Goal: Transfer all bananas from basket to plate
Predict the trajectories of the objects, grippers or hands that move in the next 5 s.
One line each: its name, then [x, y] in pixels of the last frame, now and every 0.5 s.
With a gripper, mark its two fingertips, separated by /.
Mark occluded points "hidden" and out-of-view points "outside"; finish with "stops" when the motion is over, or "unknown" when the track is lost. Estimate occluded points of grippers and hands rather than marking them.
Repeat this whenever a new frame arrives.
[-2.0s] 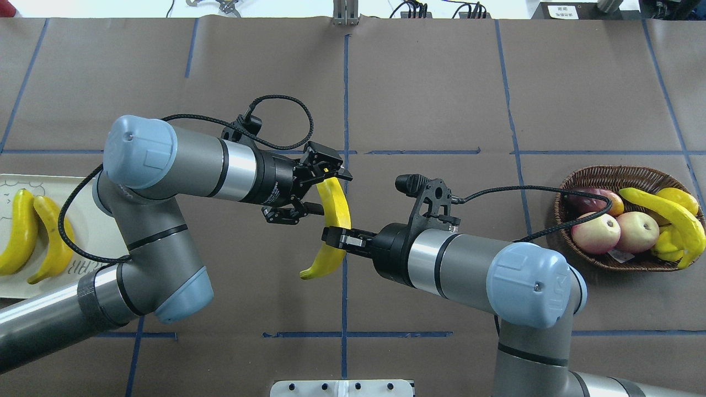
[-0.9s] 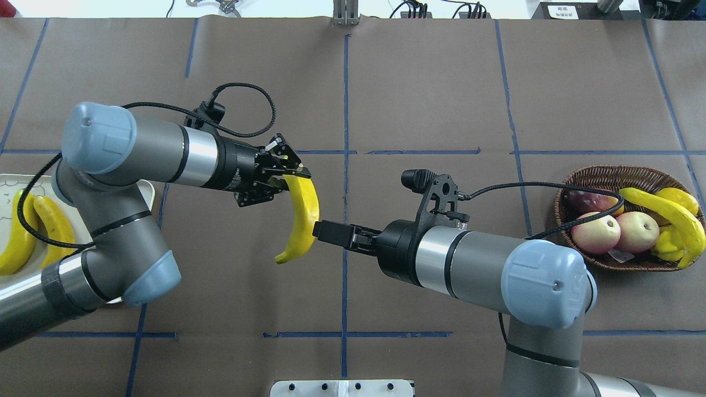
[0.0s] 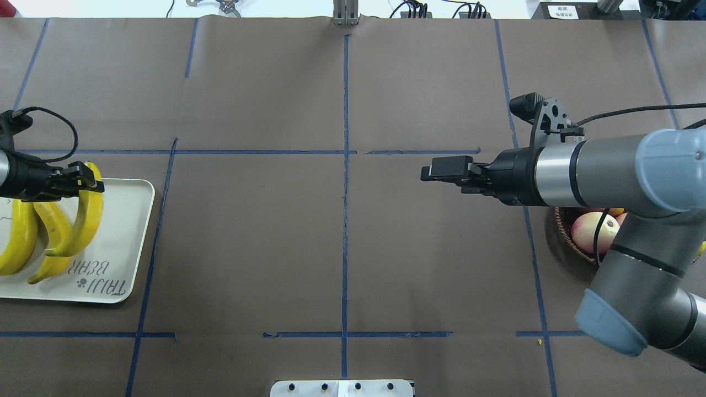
smooth yellow banana: [84, 217] [82, 230] stops
bright yellow banana: [675, 221] [675, 221] [675, 221] [675, 221] [675, 221] [675, 221] [674, 221] [674, 221] [633, 203] [560, 173] [487, 143]
robot's left gripper: [93, 192]/[105, 187] [53, 200]/[84, 189] [53, 197]/[90, 184] [74, 189]/[109, 176] [90, 182]/[125, 169] [95, 180]/[129, 167] [96, 180]/[131, 167] [98, 179]/[132, 166] [101, 177]/[136, 164] [106, 174]/[140, 161] [151, 170]/[182, 150]
robot's right gripper: [421, 175]/[458, 186] [460, 154]/[498, 166] [529, 164]/[569, 169] [627, 196]/[667, 193] [670, 220]/outside [672, 225]/outside [670, 223]/[693, 222] [671, 222]/[688, 222] [676, 214]/[689, 213] [662, 168]/[674, 169] [510, 126]/[522, 133]

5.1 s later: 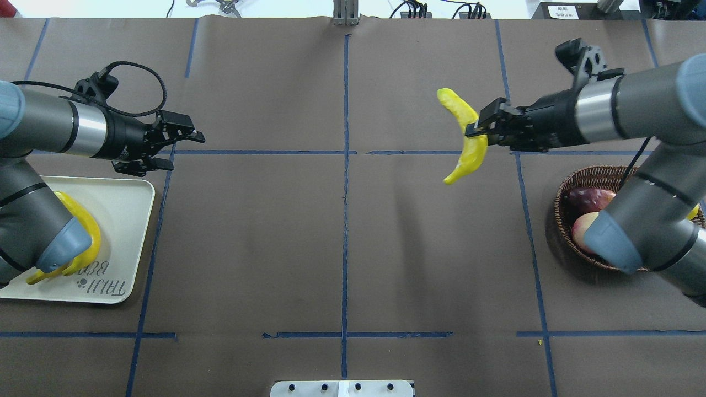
bright yellow banana: [467, 135] [366, 196] [345, 210] [336, 214] [336, 215] [339, 215] [328, 209] [264, 214] [179, 223] [95, 231] [94, 234]
robot's left gripper: [172, 165]/[201, 140] [244, 164]/[272, 131] [293, 179]/[319, 143] [310, 192]/[337, 158] [322, 194]/[347, 163] [334, 190]/[345, 178] [329, 186]/[339, 174] [236, 170]/[246, 162] [101, 202]/[113, 197] [82, 211]/[94, 207] [94, 210]/[107, 206]
robot's right gripper: [466, 134]/[479, 141] [358, 201]/[372, 206] [336, 218]/[351, 222] [333, 217]/[348, 222] [332, 217]/[347, 221] [329, 216]/[348, 221] [323, 211]/[363, 223] [380, 166]/[423, 182] [479, 137]/[523, 145] [516, 139]/[560, 140] [521, 139]/[565, 139]

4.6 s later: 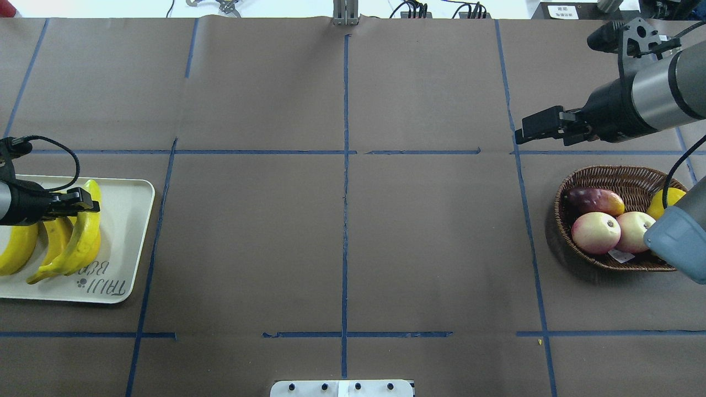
bright yellow banana: [83, 233] [96, 235] [106, 236] stops
robot's left gripper: [84, 211]/[96, 207] [96, 209]/[110, 205] [85, 211]/[122, 200] [38, 184]/[77, 179] outside outside outside stops
robot's right gripper: [517, 138]/[561, 140] [522, 139]/[566, 139] [541, 139]/[585, 138] [624, 141]/[666, 133] outside outside outside outside outside outside outside

